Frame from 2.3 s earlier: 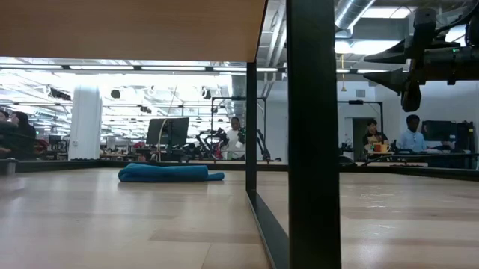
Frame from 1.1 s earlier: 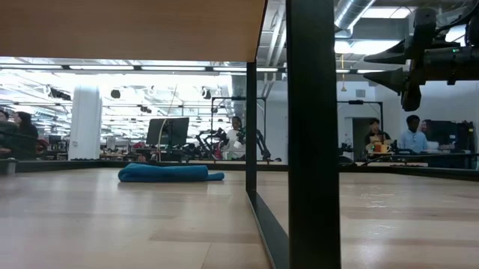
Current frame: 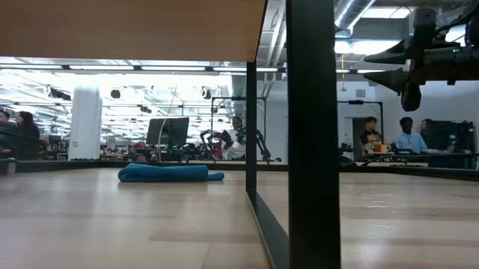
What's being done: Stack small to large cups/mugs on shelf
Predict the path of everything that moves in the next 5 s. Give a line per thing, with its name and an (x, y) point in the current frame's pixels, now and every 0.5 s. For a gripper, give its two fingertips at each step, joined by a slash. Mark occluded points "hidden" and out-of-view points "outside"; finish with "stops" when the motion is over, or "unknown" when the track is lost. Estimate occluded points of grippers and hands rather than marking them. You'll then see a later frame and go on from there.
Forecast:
robot's left gripper: outside outside outside outside outside outside (158, 33)/(159, 24) (135, 54)/(136, 45) (134, 77)/(135, 69) (134, 84)/(136, 76) (135, 84)/(135, 76)

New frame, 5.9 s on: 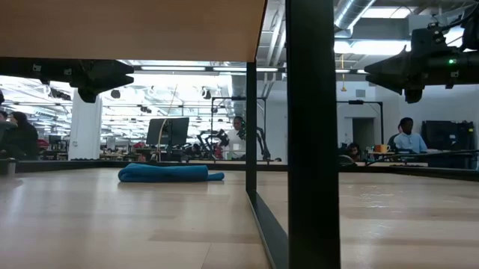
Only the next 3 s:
robot's right gripper: (366, 69)/(367, 77) (365, 76)/(366, 84) (365, 82)/(366, 90) stops

